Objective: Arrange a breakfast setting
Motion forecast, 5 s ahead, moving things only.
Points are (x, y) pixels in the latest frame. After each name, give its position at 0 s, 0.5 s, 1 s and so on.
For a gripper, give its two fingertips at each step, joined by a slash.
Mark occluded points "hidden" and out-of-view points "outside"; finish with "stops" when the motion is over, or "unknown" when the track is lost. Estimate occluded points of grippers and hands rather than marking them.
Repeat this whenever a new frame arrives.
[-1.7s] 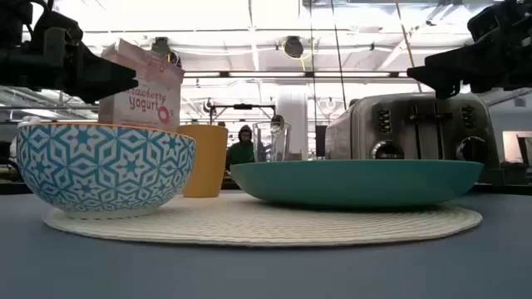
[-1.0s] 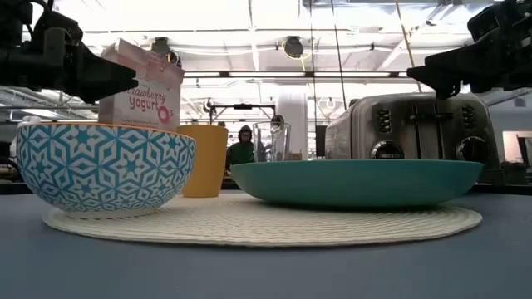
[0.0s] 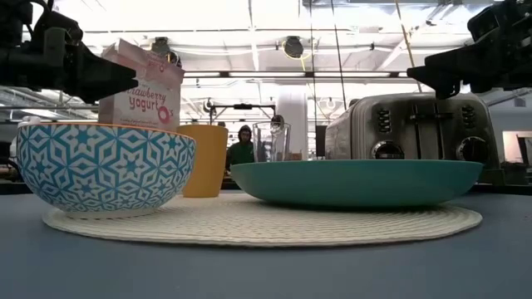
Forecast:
robot's left gripper: (139, 86)/(136, 76) (135, 71)/(132, 58) (120, 51)/(116, 31) (107, 58)/(106, 34) (82, 74)/(91, 59) (87, 79)/(99, 69) (85, 80)/(99, 69) (81, 80)/(105, 68) (85, 81)/(110, 71) (86, 96)/(115, 89) (89, 120)/(119, 115)

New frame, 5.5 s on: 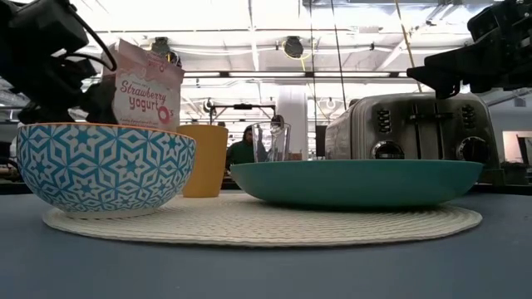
pink strawberry yogurt cereal box: (140, 120) (140, 120) (140, 120) (140, 120) (140, 120) (141, 120) (141, 120) (150, 118) (164, 113) (168, 112) (171, 99)
robot's left gripper: (92, 136)/(123, 132) (92, 133)/(124, 128) (91, 134)/(125, 130) (100, 142)/(133, 145) (110, 147)/(139, 152) (118, 149)/(133, 151) (121, 148)/(134, 149) (133, 138)/(146, 139) (144, 126)/(156, 126) stops

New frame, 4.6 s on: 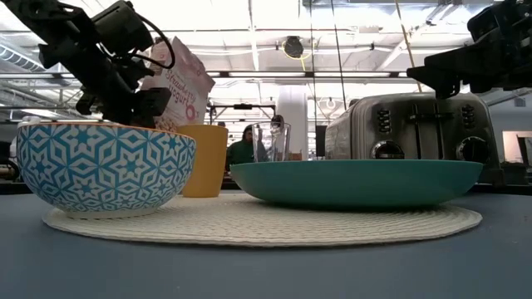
pink strawberry yogurt cereal box: (168, 112) (172, 96) (176, 81) (198, 56) (205, 47) (207, 46) (206, 44) (215, 35) (223, 26) (235, 18) (247, 11)
robot's left gripper: (146, 126)/(156, 126) (146, 120)/(156, 119) (156, 96)/(165, 92) (174, 70)/(181, 63) (179, 63)/(185, 55) (179, 63)/(185, 55) (179, 62)/(186, 53) (179, 62)/(186, 53) (191, 48)/(195, 37) (205, 27)/(208, 14) (208, 16)/(210, 2)
robot's right gripper: (427, 68)/(412, 77) (427, 68)/(412, 77) (427, 68)/(412, 77) (426, 65)/(412, 75) (426, 47)/(410, 60) (446, 8)/(416, 33) (442, 9)/(414, 36) (422, 23)/(406, 53) (422, 15)/(405, 54) (416, 6)/(399, 47) (388, 8)/(376, 47)

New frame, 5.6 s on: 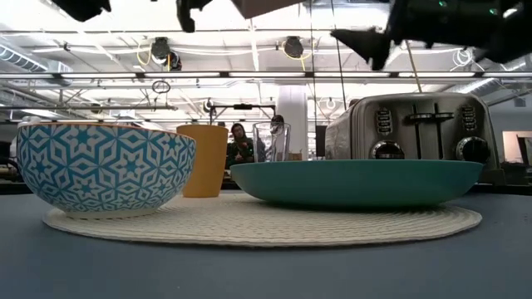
robot's right gripper: outside/(329, 20) outside outside outside outside outside outside outside outside outside outside

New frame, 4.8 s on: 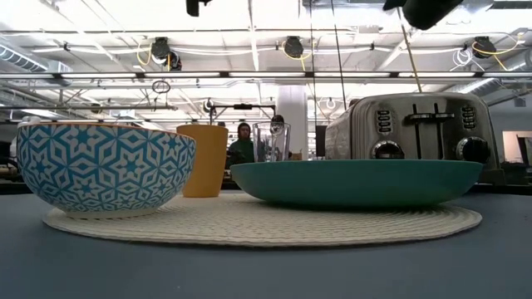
pink strawberry yogurt cereal box: hidden hidden (350, 0) (356, 2) (350, 3) (331, 13) (308, 24) (285, 36) (283, 51) (279, 43) (273, 37)
robot's left gripper: outside outside (176, 45)/(179, 18) (174, 55)/(177, 30) stops
robot's right gripper: outside outside outside outside outside outside/(346, 18) (375, 12)/(354, 38) (382, 30)/(360, 56) (375, 41)/(356, 63) (376, 38)/(357, 61) (368, 29)/(349, 51)

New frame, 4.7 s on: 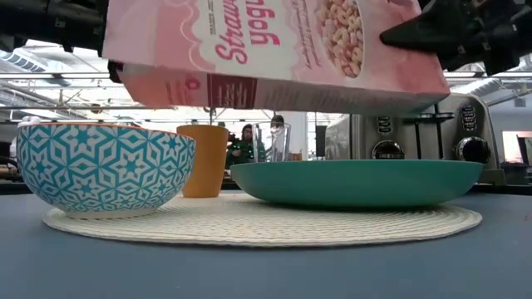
pink strawberry yogurt cereal box: (276, 35) (270, 38) (265, 40) (259, 43) (261, 42) (261, 42) stops
robot's right gripper: (372, 25)/(352, 49) (363, 18)/(344, 40) (363, 5)/(344, 28) (363, 5)/(344, 28) outside/(346, 22) outside/(346, 22) outside/(345, 22) (365, 3)/(346, 25) outside/(345, 19) outside/(345, 20) outside/(343, 17)

